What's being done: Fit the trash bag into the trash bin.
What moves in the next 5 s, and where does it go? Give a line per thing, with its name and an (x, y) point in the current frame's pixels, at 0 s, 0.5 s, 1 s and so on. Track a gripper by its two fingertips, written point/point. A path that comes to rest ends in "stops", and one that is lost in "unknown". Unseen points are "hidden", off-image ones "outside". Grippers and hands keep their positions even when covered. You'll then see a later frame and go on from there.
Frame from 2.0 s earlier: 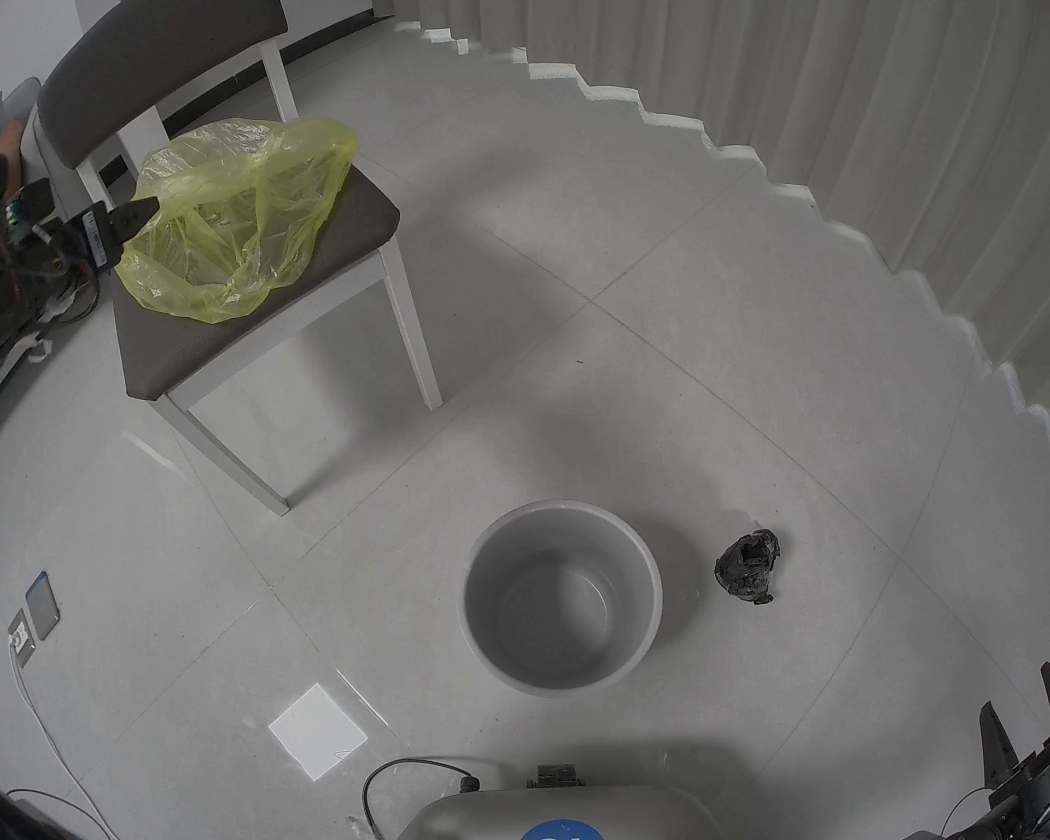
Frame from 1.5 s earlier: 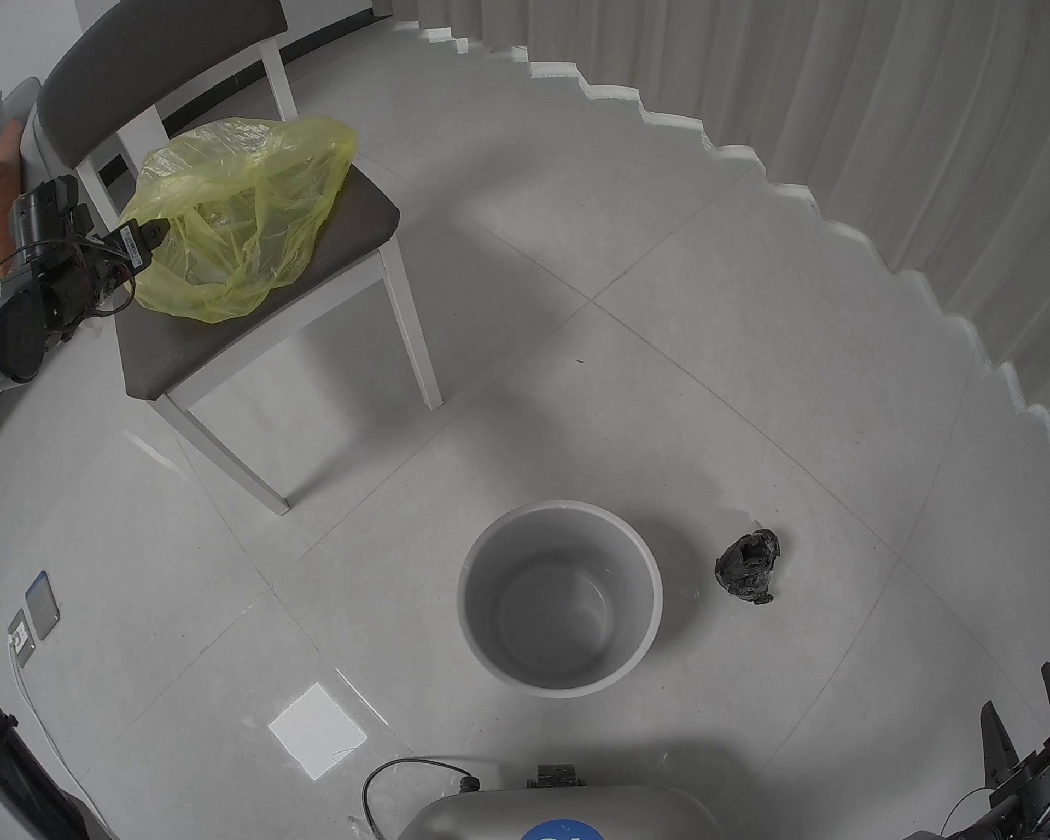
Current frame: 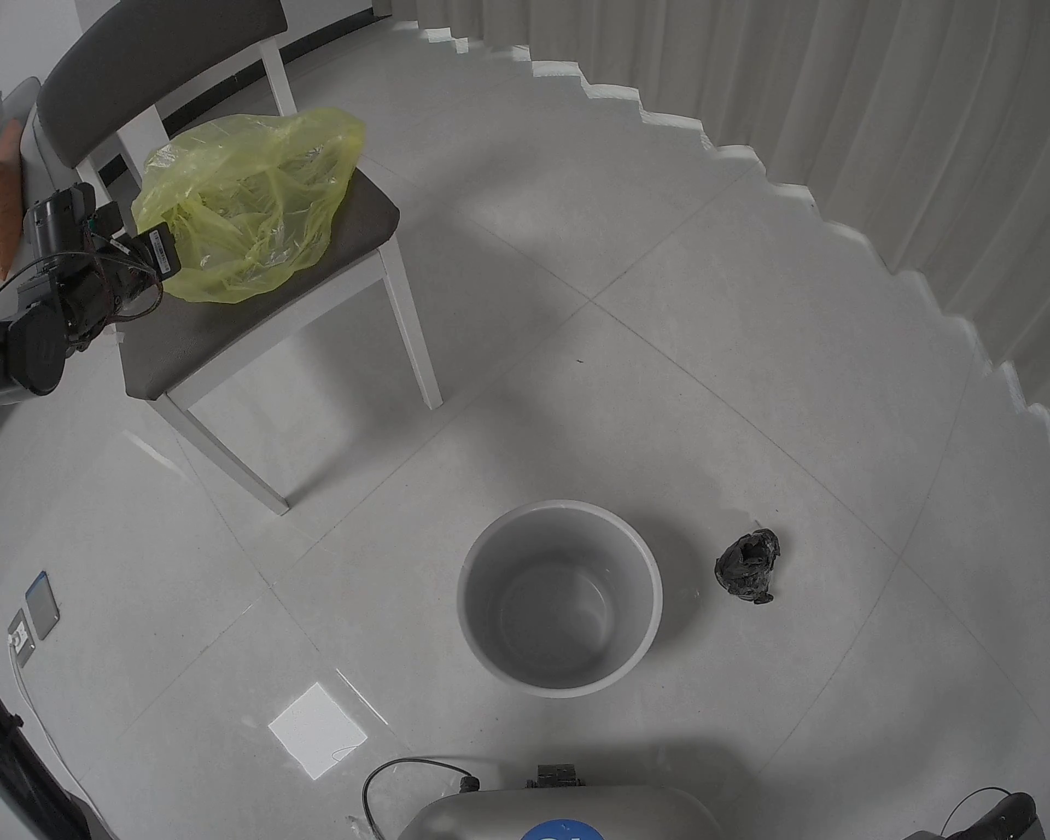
yellow trash bag: (248, 203) (320, 219) (392, 234) (459, 248) (507, 250) (562, 234) (569, 256) (582, 223) (568, 254) (586, 261) (604, 267)
robot's left gripper: (168, 245)/(171, 244) (228, 177)/(232, 178) (307, 111)/(310, 113) (369, 155)/(372, 159) (430, 135)/(432, 142) (437, 81)/(439, 89) (470, 99)/(474, 110) (488, 104)/(491, 114) (486, 93)/(490, 103) (490, 107)/(494, 118) (495, 95)/(499, 105)
robot's right gripper: outside outside (1022, 258)/(1039, 277) (974, 223)/(1001, 248) (924, 230)/(959, 253) (865, 209)/(904, 233) (863, 179)/(899, 204) (907, 133)/(931, 162) (852, 133)/(883, 160) (785, 213)/(817, 226) (822, 247)/(849, 252)

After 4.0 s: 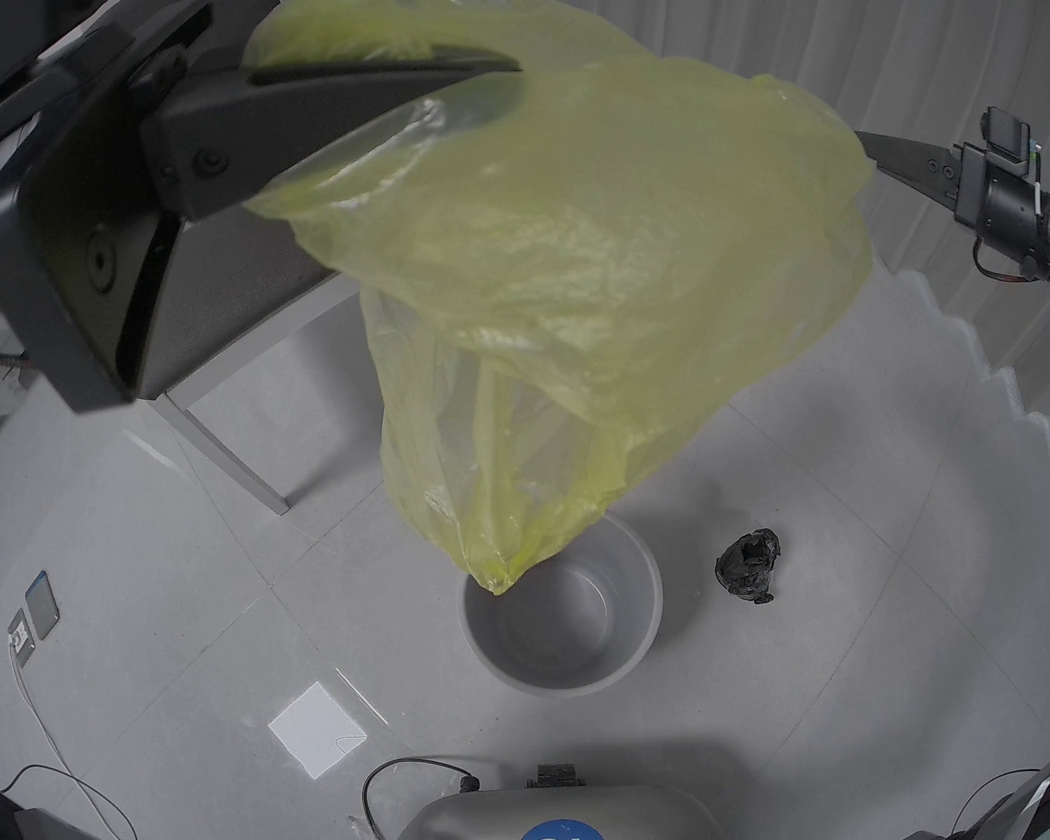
yellow trash bag: (568, 254) (586, 261) (604, 267) (627, 269) (608, 248) (583, 249) (570, 264) (579, 319) (576, 470) (584, 502) (571, 539)
robot's left gripper: (486, 93)/(490, 103) (490, 107)/(494, 118) (495, 95)/(499, 105) (481, 59)/(485, 68) outside outside (469, 36)/(473, 42) (426, 235)/(431, 238) (399, 463)/(405, 466) (423, 496)/(428, 499) (429, 580)/(433, 583)
robot's right gripper: (852, 133)/(883, 160) (785, 213)/(817, 226) (822, 247)/(849, 252) (882, 298)/(897, 287) (853, 346)/(875, 326) (799, 335)/(822, 321) (803, 334)/(805, 333) (833, 372)/(835, 371) (813, 499)/(815, 497) (803, 518)/(805, 516) (763, 529)/(765, 528)

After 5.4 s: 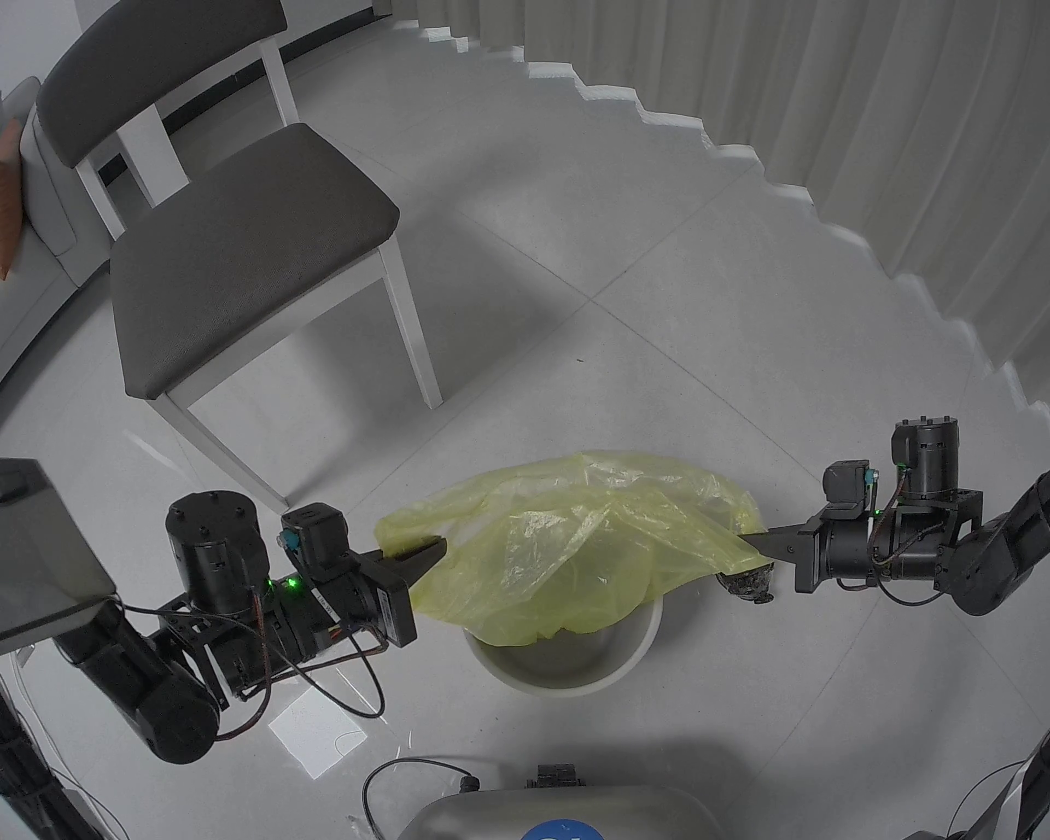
yellow trash bag: (566, 545) (559, 528) (559, 546) (555, 554) (553, 559) (553, 569) stops
robot's left gripper: (440, 551)/(444, 553) (442, 538)/(446, 539) (459, 567)/(462, 569) (444, 567)/(447, 568) (458, 548)/(462, 549) (455, 580)/(459, 581) (453, 598)/(456, 599) (459, 597)/(463, 598) (465, 593)/(469, 595) (466, 594)/(469, 596) (453, 600)/(489, 614)
robot's right gripper: (743, 533)/(745, 532) (717, 517)/(720, 516) (704, 535)/(706, 534) (694, 543)/(696, 542) (687, 563)/(725, 541) (692, 590)/(730, 566) (715, 594)/(754, 560) (660, 579)/(698, 537) (618, 580)/(656, 537) (612, 591)/(651, 551) (607, 591)/(645, 551)

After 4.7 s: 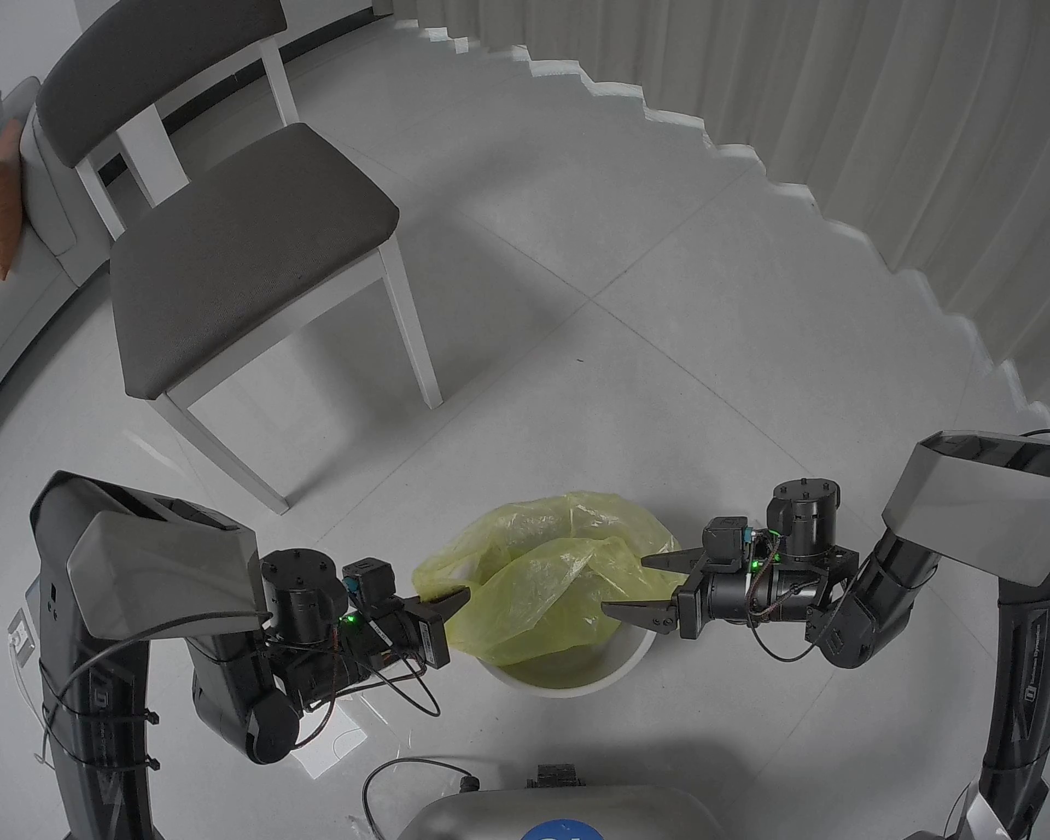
yellow trash bag: (550, 576) (546, 573) (543, 582) (550, 593) (555, 613) (557, 633) stops
robot's left gripper: (466, 598)/(469, 600) (439, 595)/(504, 622) (433, 597)/(499, 625) (433, 610)/(497, 637) (416, 614)/(477, 640) (407, 617)/(466, 640) (392, 618)/(450, 642) (397, 613)/(456, 639) (403, 616)/(462, 644) stops
robot's right gripper: (611, 595)/(649, 555) (603, 590)/(641, 550) (615, 586)/(621, 579) (622, 647)/(623, 644) (642, 725)/(643, 722) (653, 747)/(654, 744) (654, 766)/(655, 763) (659, 823)/(680, 753) (693, 750)/(723, 678) (672, 624)/(708, 567) (637, 545)/(673, 496)

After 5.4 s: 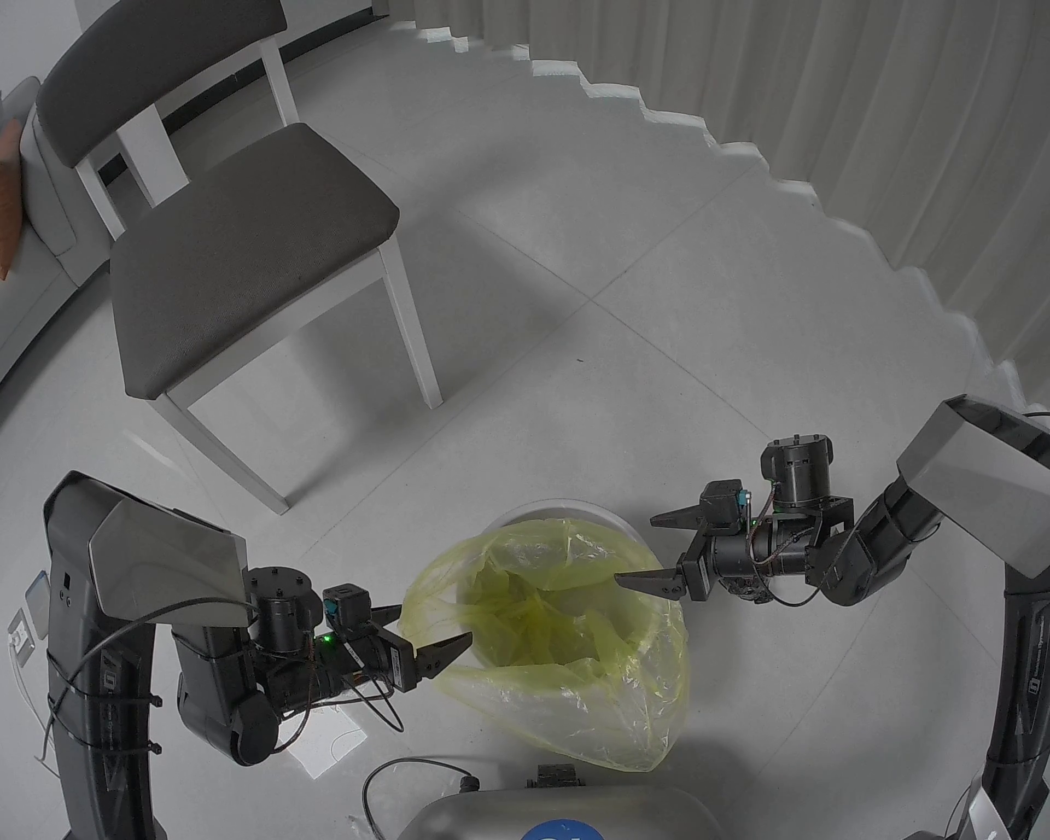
yellow trash bag: (556, 638) (558, 633) (571, 622) (571, 614) (571, 615) (567, 620) (563, 626) (559, 629) (558, 625) stops
robot's left gripper: (410, 616)/(470, 645) (415, 611)/(475, 641) (417, 601)/(477, 628) (422, 578)/(483, 596) (429, 572)/(490, 584) (426, 578)/(487, 585) (428, 578)/(489, 586) (427, 566)/(488, 574) (430, 538)/(489, 545) (418, 533)/(475, 534) (424, 540)/(481, 541)
robot's right gripper: (625, 567)/(659, 516) (639, 546)/(641, 543) (653, 515)/(655, 512) (654, 510)/(656, 507) (659, 526)/(661, 523) (650, 549)/(673, 519) (659, 568)/(696, 522) (664, 535)/(703, 492) (670, 522)/(710, 479) (686, 525)/(726, 482) (688, 525)/(728, 481)

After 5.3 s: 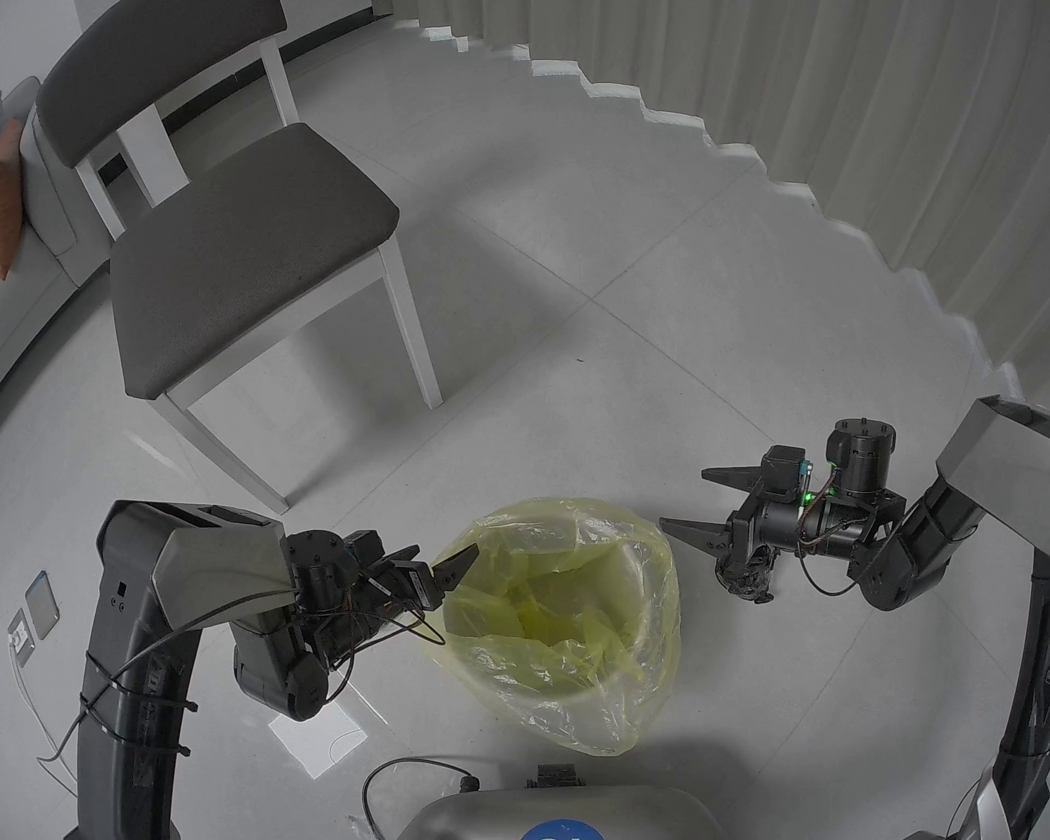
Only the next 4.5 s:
robot's left gripper: (421, 551)/(479, 553) (418, 549)/(476, 551) (419, 549)/(477, 550) (421, 544)/(479, 546) (421, 546)/(479, 548) (421, 549)/(479, 551) (444, 529)/(503, 537) (457, 529)/(518, 542) (483, 533)/(491, 535) (481, 518)/(484, 518)
robot's right gripper: (670, 513)/(710, 470) (641, 534)/(680, 490) (634, 539)/(650, 520) (650, 520)/(653, 518) (654, 509)/(656, 507) (644, 546)/(646, 543) (646, 555)/(647, 553) (653, 527)/(655, 525) (651, 525)/(653, 522) (652, 512)/(654, 509)

